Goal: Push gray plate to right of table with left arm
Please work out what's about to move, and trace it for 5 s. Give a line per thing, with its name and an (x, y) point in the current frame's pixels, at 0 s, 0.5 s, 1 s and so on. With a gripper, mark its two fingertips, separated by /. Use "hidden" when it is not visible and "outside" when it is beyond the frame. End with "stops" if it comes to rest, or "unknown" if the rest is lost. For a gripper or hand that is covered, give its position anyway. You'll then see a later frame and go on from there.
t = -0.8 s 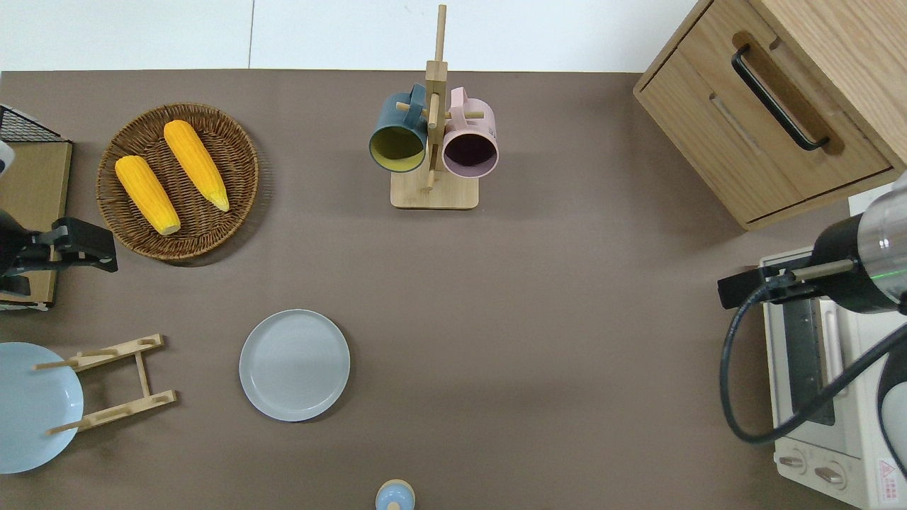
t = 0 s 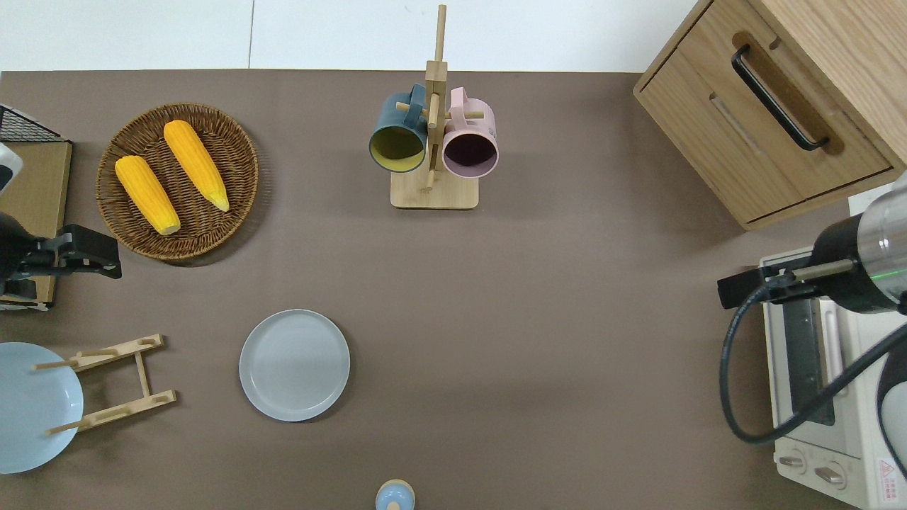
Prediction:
gray plate: (295, 366) (295, 366) (295, 366) (295, 366) (295, 366) (297, 357) (303, 337) (304, 337) (305, 336) (364, 336) (433, 336)
robot's left gripper: (123, 274)/(45, 294) (143, 284)/(72, 304) (178, 310)/(117, 331) (246, 346)/(193, 367) (281, 347)/(232, 365) (276, 350)/(239, 363) (259, 355)/(256, 356) (258, 354)/(256, 355) (280, 354)/(277, 355) (348, 356)/(345, 357) (403, 362)/(401, 363)

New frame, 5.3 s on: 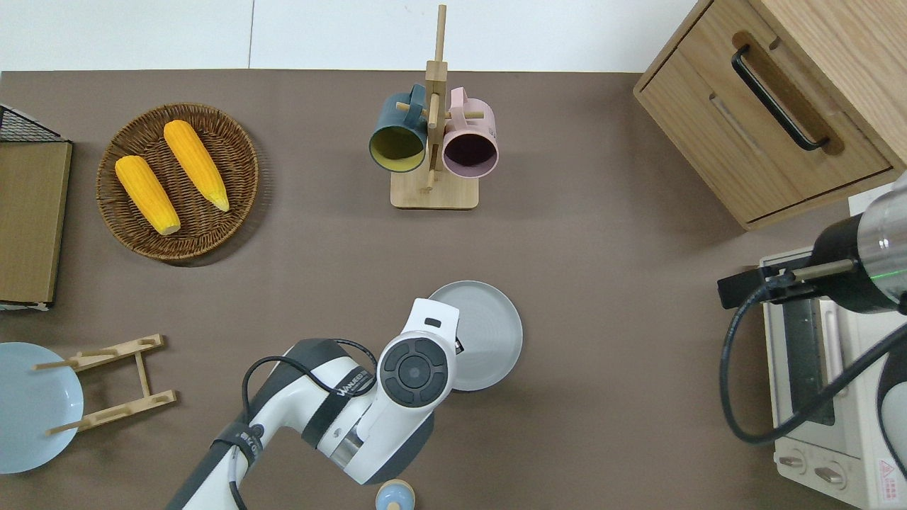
gray plate: (469, 336) (487, 338) (505, 341) (517, 343) stops
robot's left gripper: (429, 362)/(427, 364) (458, 368)/(456, 369) (477, 369)/(464, 377) (483, 353)/(439, 378) (432, 330)/(380, 350) (342, 296)/(277, 316) (260, 283)/(188, 301) (191, 284)/(114, 300) (180, 280)/(101, 297) (175, 281)/(93, 295) (153, 280)/(71, 294)

